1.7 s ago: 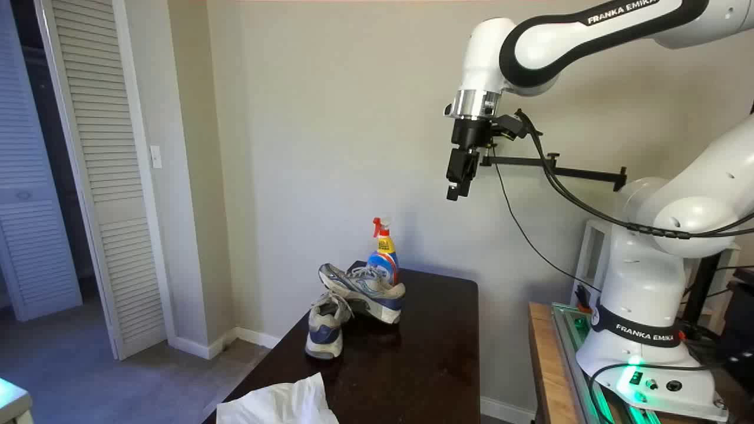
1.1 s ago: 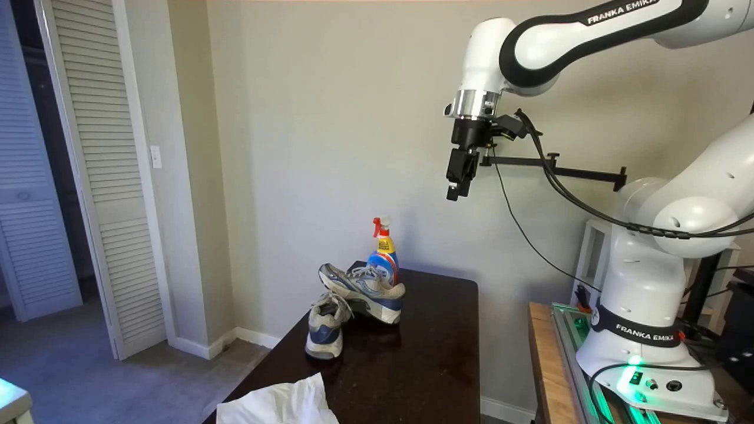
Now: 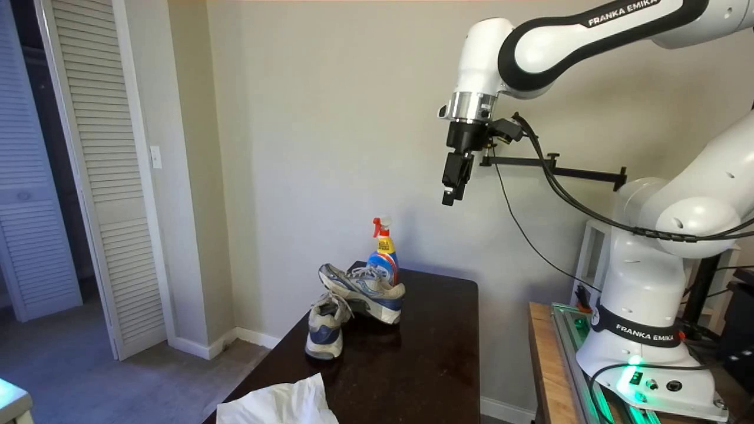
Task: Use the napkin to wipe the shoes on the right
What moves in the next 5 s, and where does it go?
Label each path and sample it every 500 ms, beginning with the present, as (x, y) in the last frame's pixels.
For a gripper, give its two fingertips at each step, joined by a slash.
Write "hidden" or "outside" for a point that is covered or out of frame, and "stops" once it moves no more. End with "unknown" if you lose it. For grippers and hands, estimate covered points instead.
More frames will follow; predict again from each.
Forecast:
white napkin: (278, 409) (278, 409) (278, 409) (278, 409) (278, 409) (278, 409) (278, 409) (277, 409) (274, 409) (271, 407) (267, 391)
gripper: (457, 199)/(447, 204) (423, 248)/(412, 264) (391, 290)/(375, 315) (387, 292)/(371, 317) (365, 349)/(357, 390) (327, 372)/(313, 415) (323, 374)/(309, 417) (308, 399)/outside (295, 413)/outside outside outside

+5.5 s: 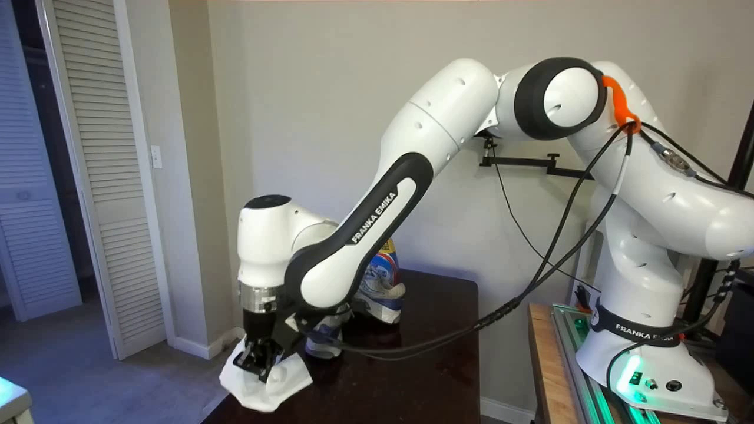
white napkin: (264, 376) (302, 339) (319, 303) (334, 276) (351, 270) (358, 276) (352, 279) (360, 279) (365, 278) (358, 281) (356, 290)
grey and blue sneaker: (364, 293) (364, 293) (364, 293) (364, 293) (364, 293) (367, 296) (365, 295) (371, 296) (377, 298) stops
gripper: (265, 379)/(264, 379) (310, 329)/(309, 329) (314, 309)/(313, 309) (328, 265)/(328, 265) (353, 267)/(352, 267) (357, 277)/(356, 278) (350, 277)/(350, 277) (360, 279)/(360, 279) (360, 275)/(359, 275) (350, 284)/(349, 284) (346, 294)/(346, 294)

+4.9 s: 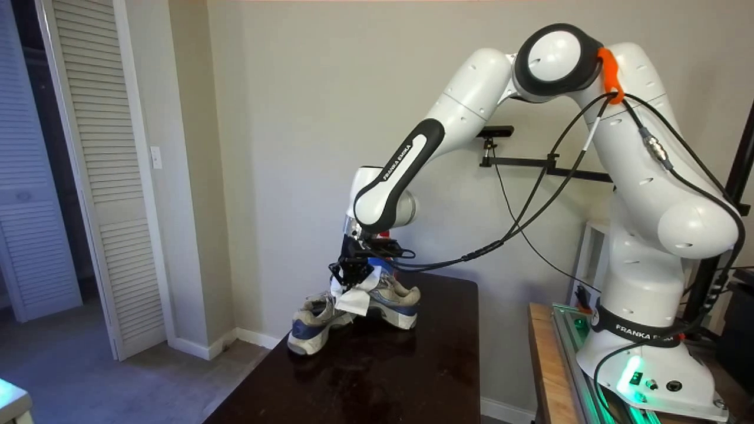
white napkin: (355, 291) (364, 290) (380, 299) (371, 301) (357, 296) (348, 293) (355, 301) (357, 304) (356, 308) stops
grey and blue sneaker: (378, 298) (385, 295) (393, 297) (393, 297) (394, 297) stops
gripper: (346, 296)/(345, 296) (361, 289)/(360, 289) (390, 302)/(390, 303) (364, 301)/(363, 301) (353, 298)/(352, 298) (342, 294)/(341, 294) (351, 304)/(351, 304) (353, 309)/(353, 309) (351, 314)/(351, 314) (359, 312)/(359, 313) (365, 317)/(364, 317)

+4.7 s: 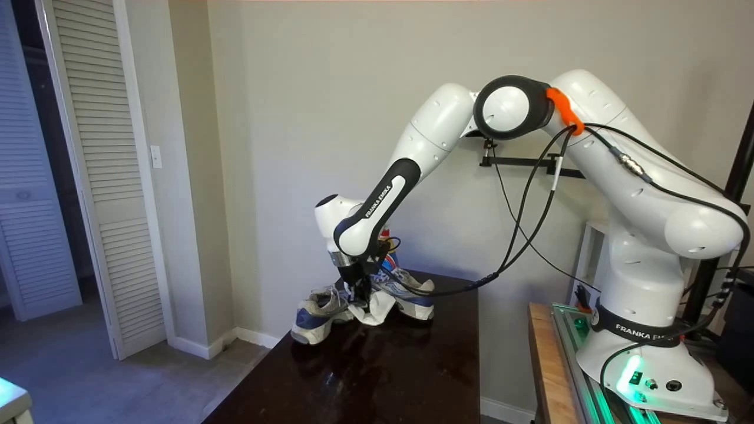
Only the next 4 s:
white napkin: (371, 307) (351, 315) (331, 322) (333, 320) (349, 312) (334, 318) (319, 350) (305, 379) (293, 396)
gripper: (369, 310)/(369, 311) (352, 329)/(352, 329) (326, 343)/(326, 344) (328, 317)/(328, 317) (347, 315)/(346, 315) (337, 320)/(337, 320) (329, 353)/(329, 353) (310, 388)/(310, 390) (303, 334)/(296, 344)

